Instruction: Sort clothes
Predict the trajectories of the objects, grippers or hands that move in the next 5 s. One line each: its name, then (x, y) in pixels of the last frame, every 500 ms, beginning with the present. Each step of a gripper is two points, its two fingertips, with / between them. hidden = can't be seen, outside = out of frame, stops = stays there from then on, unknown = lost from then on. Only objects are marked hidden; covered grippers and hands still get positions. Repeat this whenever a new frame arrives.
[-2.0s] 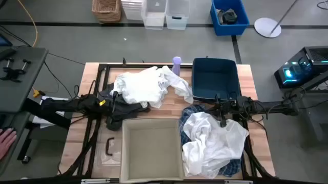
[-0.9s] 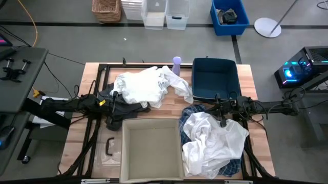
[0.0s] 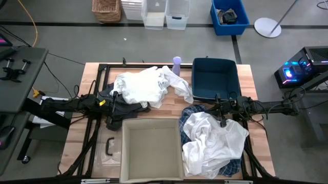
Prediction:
white shirt: (212, 144) (212, 144) (212, 144) (212, 144) (212, 144) (212, 144) (212, 144) (212, 144) (212, 144) (212, 144) (221, 111)
right gripper: (206, 110)/(206, 112) (206, 110)/(206, 112) (206, 110)/(206, 112) (223, 103)/(224, 105) (241, 97)/(242, 99) (218, 101)/(223, 114) (206, 111)/(210, 129) (203, 121)/(207, 137) (201, 131)/(205, 144) (199, 140)/(204, 151) (214, 110)/(218, 118)

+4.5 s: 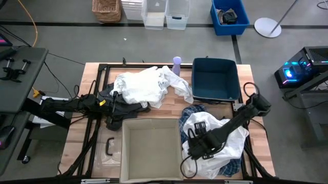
white shirt: (212, 144) (221, 111) (230, 78) (236, 54) (230, 65) (221, 77) (216, 85) (214, 86) (213, 85) stops
right gripper: (199, 140)/(204, 151) (214, 110)/(218, 118) (229, 80)/(231, 85) (238, 55)/(240, 58) (229, 48)/(230, 51) (215, 51)/(216, 54) (210, 71)/(211, 74) (205, 79)/(206, 82) (196, 78)/(199, 82) (187, 75)/(191, 82) (177, 72)/(183, 81)

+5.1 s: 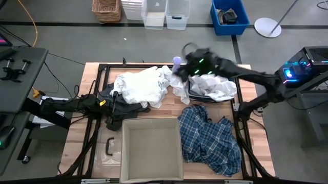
white ruffled garment: (140, 87) (140, 88) (140, 88) (170, 77) (207, 63) (231, 51) (232, 47) (239, 44) (227, 56) (216, 67) (211, 76)
right gripper: (175, 72)/(182, 81) (162, 80)/(166, 87) (149, 88)/(150, 93) (179, 71)/(179, 75) (219, 48)/(220, 52) (245, 31)/(245, 34) (243, 24)/(244, 27) (249, 20)/(250, 23) (236, 39)/(237, 42) (222, 58)/(223, 61) (212, 75)/(212, 77)

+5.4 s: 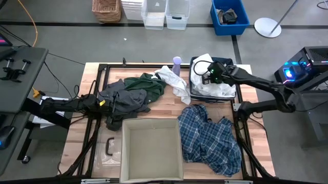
small white cloth: (175, 83) (175, 83) (175, 83) (175, 83) (175, 83) (175, 83) (175, 84) (176, 84) (189, 83) (205, 80) (211, 81)
right gripper: (209, 78)/(210, 80) (210, 81)/(209, 84) (206, 73)/(210, 81) (198, 63)/(204, 72) (171, 76)/(175, 88) (174, 78)/(172, 89) (176, 80)/(173, 89) (176, 84)/(175, 87) (191, 80)/(191, 83) (209, 75)/(210, 78) (214, 74)/(216, 78)

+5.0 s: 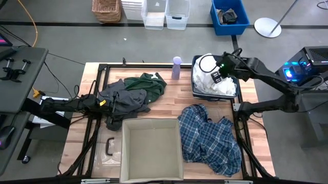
right gripper: (214, 74)/(216, 78) (213, 80)/(215, 84) (212, 85)/(214, 89) (210, 84)/(212, 88) (208, 79)/(209, 82) (209, 74)/(210, 76) (213, 78)/(217, 84) (210, 93)/(216, 101) (204, 113)/(209, 121) (197, 132)/(202, 142) (201, 132)/(204, 139)

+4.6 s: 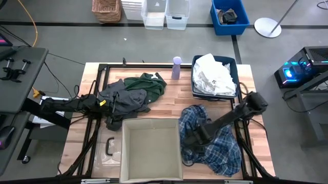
blue plaid shirt: (210, 141) (211, 139) (212, 137) (188, 105) (172, 96) (189, 122) (197, 140) (161, 137) (153, 137) (156, 140) (159, 143)
right gripper: (196, 136)/(200, 146) (202, 132)/(206, 138) (209, 127)/(211, 129) (208, 87)/(209, 90) (202, 76)/(203, 79) (211, 101)/(211, 105) (209, 111)/(210, 115) (162, 118)/(163, 121) (149, 126)/(150, 129) (150, 132)/(151, 135) (151, 137)/(152, 141)

